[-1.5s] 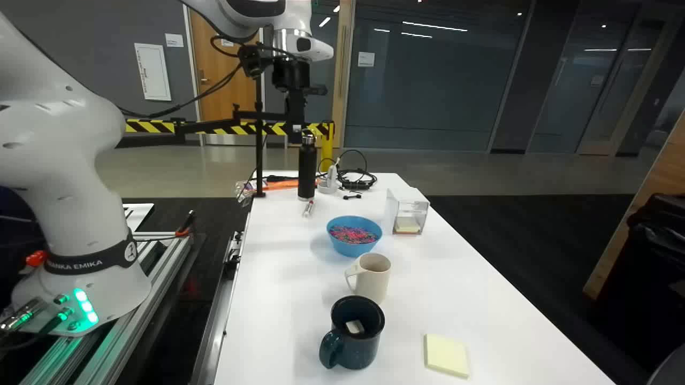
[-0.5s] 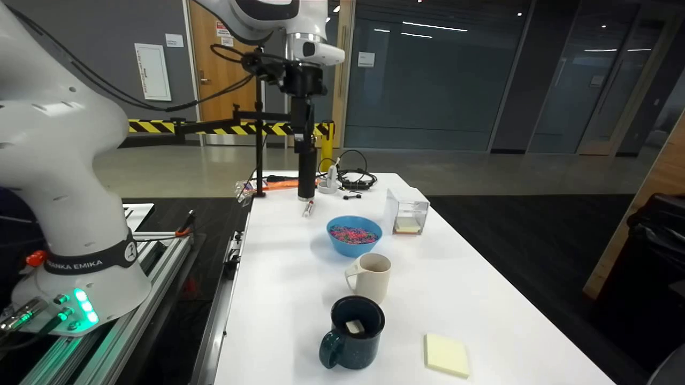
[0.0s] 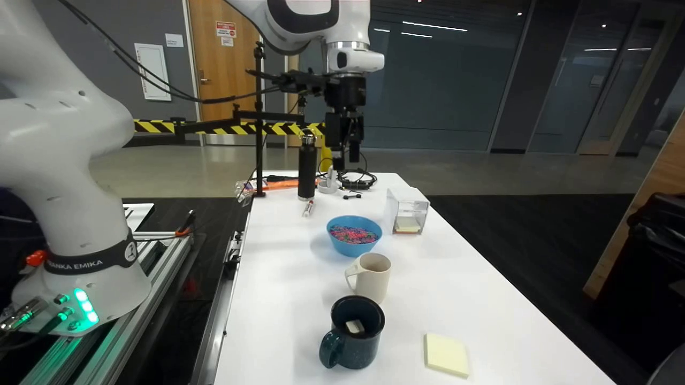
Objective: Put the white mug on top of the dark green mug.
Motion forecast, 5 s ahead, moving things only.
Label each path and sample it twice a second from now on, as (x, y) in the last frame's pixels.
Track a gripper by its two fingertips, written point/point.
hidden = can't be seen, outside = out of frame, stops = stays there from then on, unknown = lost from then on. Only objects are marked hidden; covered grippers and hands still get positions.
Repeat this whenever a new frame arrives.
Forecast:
gripper: (340, 170)/(355, 163) (375, 155)/(386, 148) (368, 186)/(379, 177) (385, 221)/(392, 207) (387, 238)/(389, 220) (388, 246)/(381, 225) (385, 263)/(377, 240) (386, 275)/(379, 251) (390, 274)/(381, 250) (392, 266)/(383, 245) (396, 261)/(388, 241)

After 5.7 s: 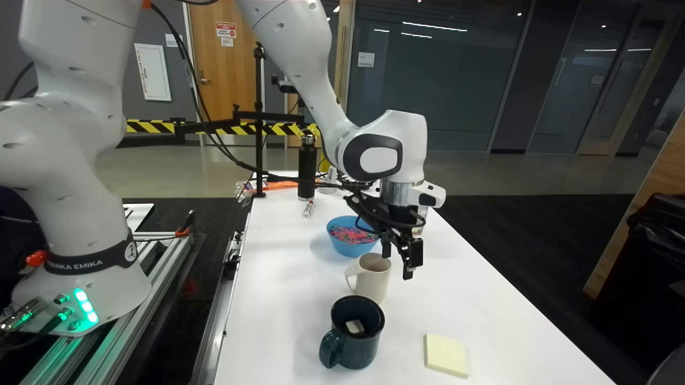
white mug: (370, 278) (372, 275) (390, 281) (391, 281) (390, 280) (390, 280) (391, 279) stops
gripper: (407, 278)/(387, 258) (412, 281)/(390, 262) (412, 274)/(390, 256) (412, 274)/(390, 256) (412, 274)/(390, 256) (412, 274)/(390, 256) (414, 272)/(392, 255) (417, 262)/(395, 245) (412, 282)/(391, 262) (410, 291)/(393, 275) (406, 289)/(401, 284)

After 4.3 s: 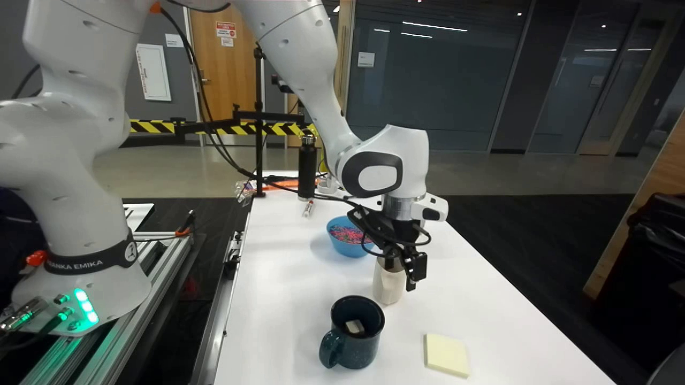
white mug: (390, 279) (390, 275) (390, 271) (390, 267) (382, 264) (375, 261) (375, 261) (364, 264) (368, 267) (369, 255) (361, 247)
gripper: (410, 289)/(390, 270) (408, 290)/(399, 281) (407, 286)/(403, 282) (400, 271)/(397, 267) (375, 253)/(374, 250) (375, 264)/(375, 261) (374, 263)/(376, 260) (359, 267)/(362, 263) (361, 272)/(365, 268) (364, 257)/(368, 254) (347, 248)/(351, 244)

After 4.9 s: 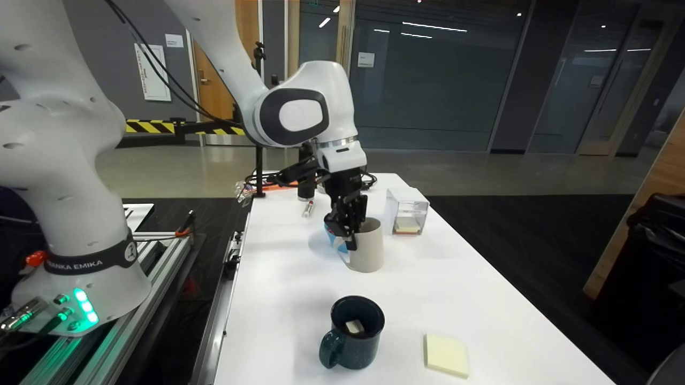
white mug: (363, 245) (356, 254) (350, 263) (345, 273) (347, 279) (357, 285) (359, 287) stops
gripper: (354, 249)/(358, 245) (335, 253)/(340, 249) (331, 263)/(338, 259) (326, 276)/(333, 272) (328, 281)/(336, 277) (341, 287)/(348, 283) (336, 299)/(343, 295) stops

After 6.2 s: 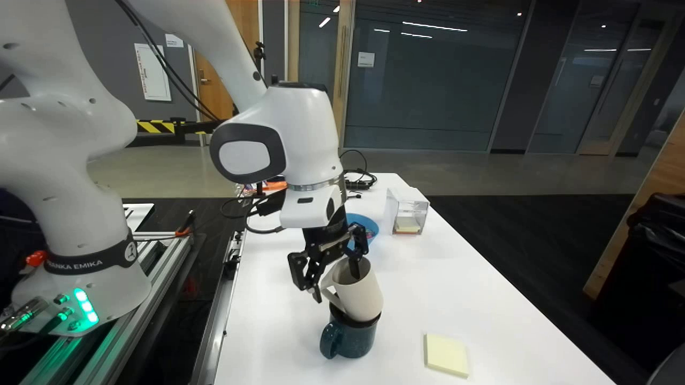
gripper: (320, 299)/(355, 278) (318, 298)/(356, 275) (322, 294)/(358, 270) (327, 281)/(360, 257) (328, 268)/(360, 245) (331, 261)/(359, 237) (334, 252)/(354, 228) (329, 253)/(351, 230) (329, 254)/(354, 230) (332, 246)/(353, 222) (340, 227)/(352, 206)

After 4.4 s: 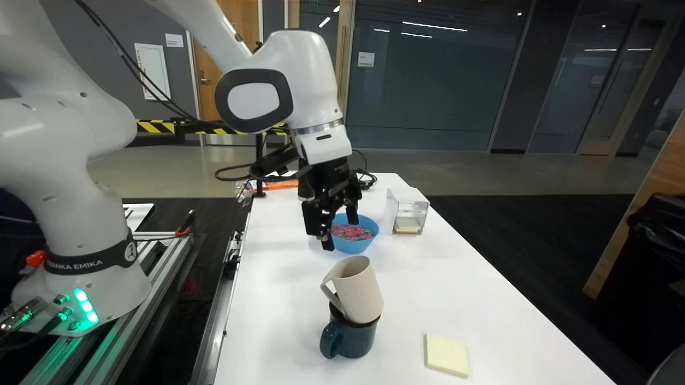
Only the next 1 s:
gripper: (331, 249)/(354, 225) (337, 231)/(351, 209) (351, 215)/(357, 195)

